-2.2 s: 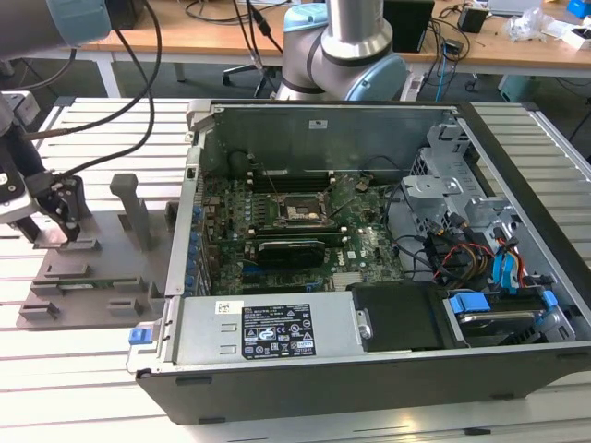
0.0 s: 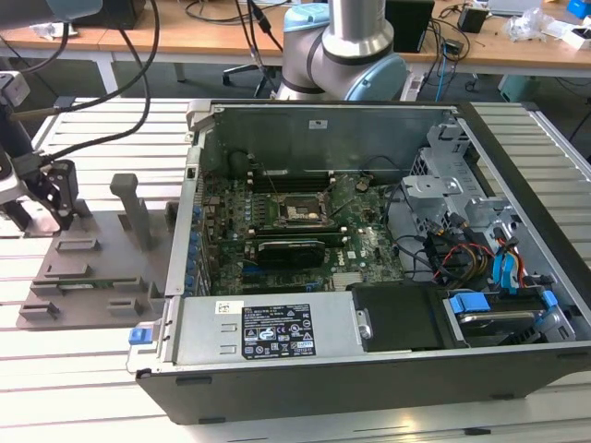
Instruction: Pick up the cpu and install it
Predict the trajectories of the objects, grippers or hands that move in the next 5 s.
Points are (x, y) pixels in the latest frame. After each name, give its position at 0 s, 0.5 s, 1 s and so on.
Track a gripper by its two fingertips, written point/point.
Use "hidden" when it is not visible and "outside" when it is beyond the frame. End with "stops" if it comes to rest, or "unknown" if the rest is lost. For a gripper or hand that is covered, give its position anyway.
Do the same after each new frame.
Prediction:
silver square CPU: (42, 227) (39, 223) (37, 220) (35, 217) (31, 214) (28, 209) (25, 205) (21, 201) (18, 197) stops
gripper: (68, 229)/(32, 231) (66, 226)/(29, 228) (63, 222)/(26, 224) (62, 220)/(24, 221) (59, 216)/(21, 217) (57, 212)/(18, 213) (54, 207)/(15, 208) (51, 202)/(11, 203) (49, 199)/(9, 200) stops

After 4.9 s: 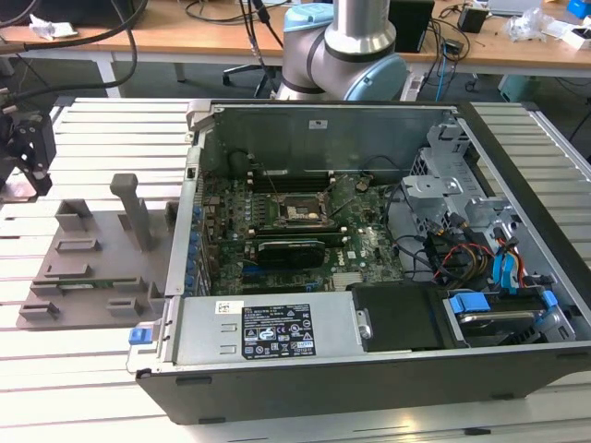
silver square CPU: (16, 193) (25, 192) (33, 192) (40, 192) (49, 192) (53, 192) (54, 192) (49, 183) (44, 174) (39, 166) (35, 158)
gripper: (47, 195)/(6, 197) (46, 195)/(6, 197) (63, 195)/(23, 196) (70, 195)/(30, 196) (79, 195)/(40, 196) (83, 195)/(44, 196) (83, 194)/(44, 196) (80, 188)/(40, 189) (75, 180)/(34, 181) (70, 169)/(28, 170) (64, 157)/(20, 158)

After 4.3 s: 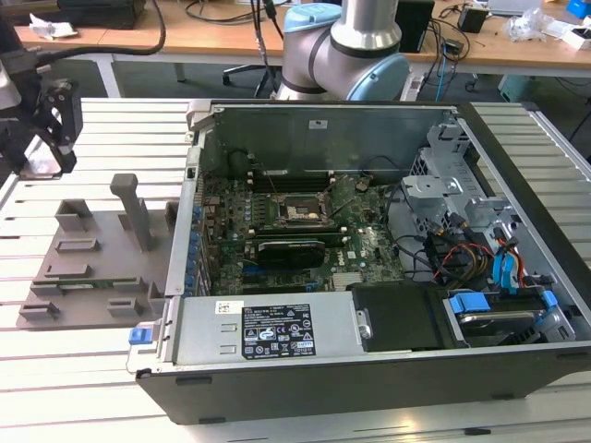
silver square CPU: (41, 169) (36, 161) (32, 153) (28, 145) (38, 143) (53, 142) (69, 142) (85, 142) (98, 141) (109, 141) (122, 141)
gripper: (73, 174)/(31, 175) (66, 161)/(23, 163) (60, 149)/(15, 150) (60, 149)/(15, 149) (72, 149)/(27, 149) (87, 148)/(43, 149) (105, 148)/(61, 149) (120, 148)/(77, 149) (131, 148)/(89, 149) (141, 148)/(99, 149) (151, 148)/(109, 149)

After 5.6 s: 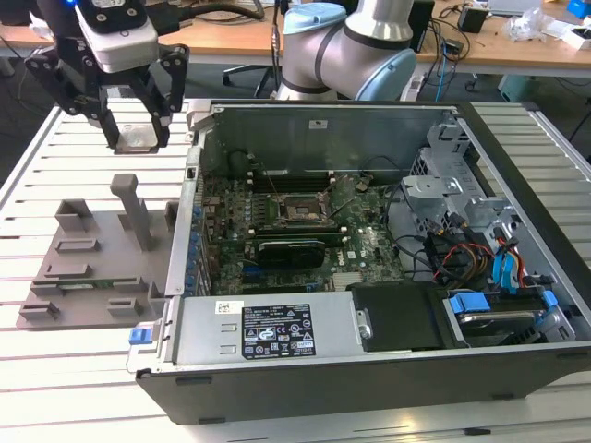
silver square CPU: (138, 140) (155, 140) (168, 139) (179, 139) (189, 139) (203, 139) (215, 139) (227, 138) (238, 138) (249, 138) (260, 138)
gripper: (168, 148)/(127, 149) (183, 148)/(142, 149) (196, 148)/(156, 149) (207, 148)/(167, 149) (215, 148)/(175, 149) (227, 147)/(187, 149) (239, 147)/(200, 149) (251, 147)/(212, 148) (260, 147)/(222, 148) (272, 147)/(233, 148) (279, 147)/(241, 148)

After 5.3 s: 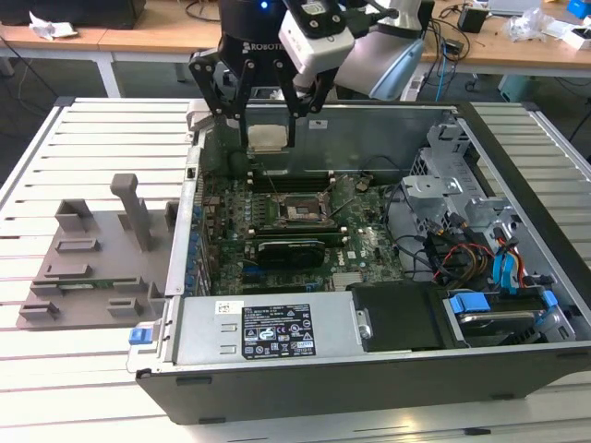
silver square CPU: (267, 138) (280, 138) (291, 138) (300, 138) (307, 138) (318, 138) (330, 138) (340, 138) (353, 138) (363, 138) (372, 139)
gripper: (287, 147)/(249, 148) (299, 147)/(261, 148) (309, 147)/(271, 148) (318, 146)/(281, 148) (325, 146)/(288, 148) (337, 146)/(300, 148) (346, 146)/(309, 147) (359, 146)/(322, 147) (368, 146)/(331, 147) (377, 145)/(340, 147) (387, 145)/(350, 147)

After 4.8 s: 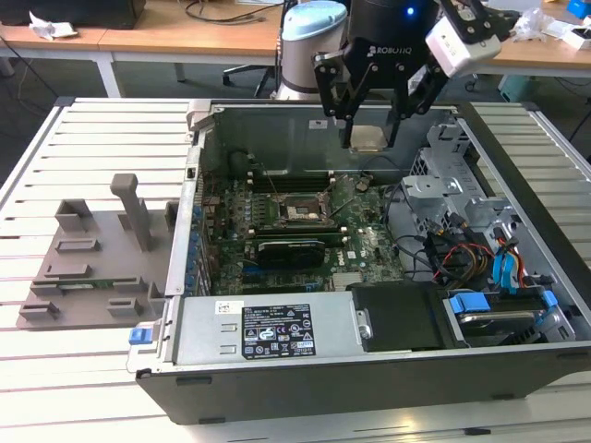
silver square CPU: (368, 138) (378, 139) (387, 139) (397, 139) (407, 139) (414, 139) (422, 139) (428, 139) (436, 140) (440, 141) (440, 142)
gripper: (383, 145)/(347, 147) (391, 145)/(355, 147) (400, 145)/(364, 147) (411, 145)/(374, 146) (421, 144)/(385, 146) (429, 144)/(393, 146) (435, 144)/(399, 146) (443, 144)/(406, 146) (449, 144)/(413, 146) (454, 146)/(418, 148) (453, 147)/(417, 149)

